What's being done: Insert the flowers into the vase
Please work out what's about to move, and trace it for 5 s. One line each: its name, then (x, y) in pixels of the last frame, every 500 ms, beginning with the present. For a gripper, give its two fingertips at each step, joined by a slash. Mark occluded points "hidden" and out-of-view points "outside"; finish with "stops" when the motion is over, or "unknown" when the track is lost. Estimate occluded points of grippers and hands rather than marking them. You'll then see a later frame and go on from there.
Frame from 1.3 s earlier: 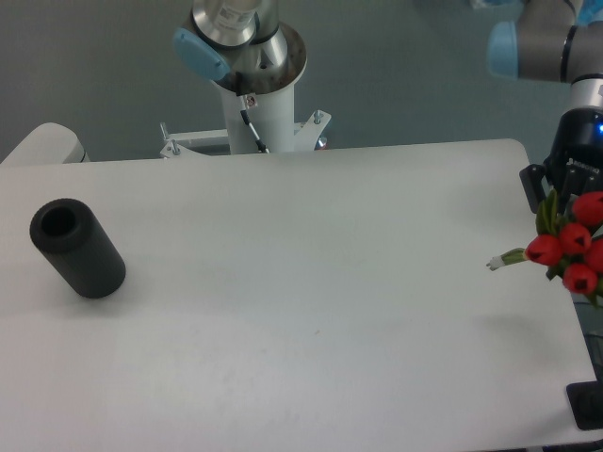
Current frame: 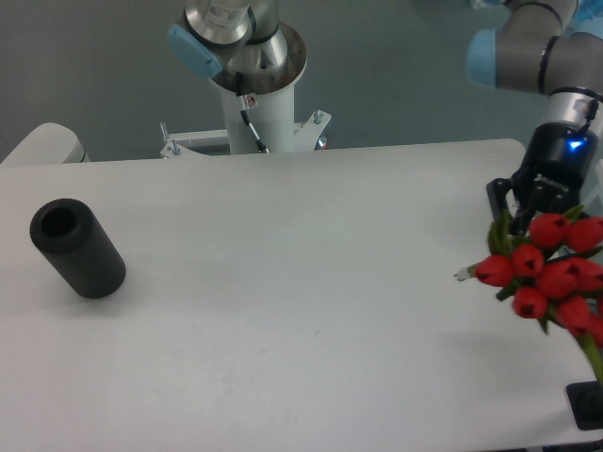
red tulip bouquet: (548, 279) (507, 273) (387, 282) (228, 227) (70, 149) (3, 127) (0, 146) (0, 162) (0, 171) (0, 177) (0, 187)
gripper: (520, 269)/(520, 269) (468, 264)/(468, 264) (389, 272)/(389, 272) (245, 238)/(245, 238) (78, 148)/(78, 148) (9, 147)/(9, 147) outside outside (9, 190)/(9, 190) (15, 192)/(15, 192) (18, 208)/(18, 208)

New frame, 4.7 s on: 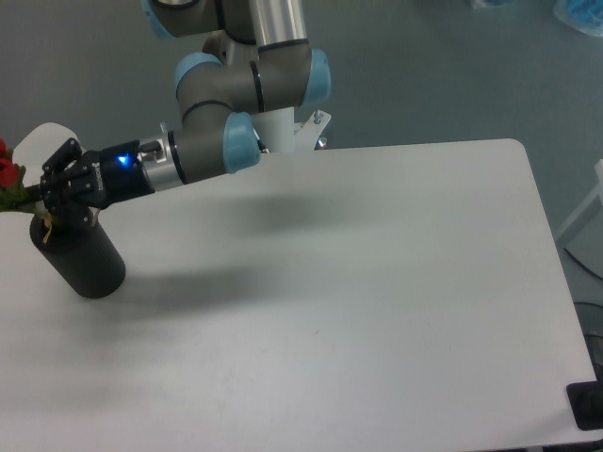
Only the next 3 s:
red tulip bouquet: (0, 184) (0, 190) (3, 191) (21, 211) stops
gripper: (15, 202)/(15, 202) (23, 206)/(23, 206) (31, 214)/(28, 197) (64, 236)/(51, 180) (150, 233)/(121, 182) (343, 248)/(291, 217) (481, 217)/(422, 201)

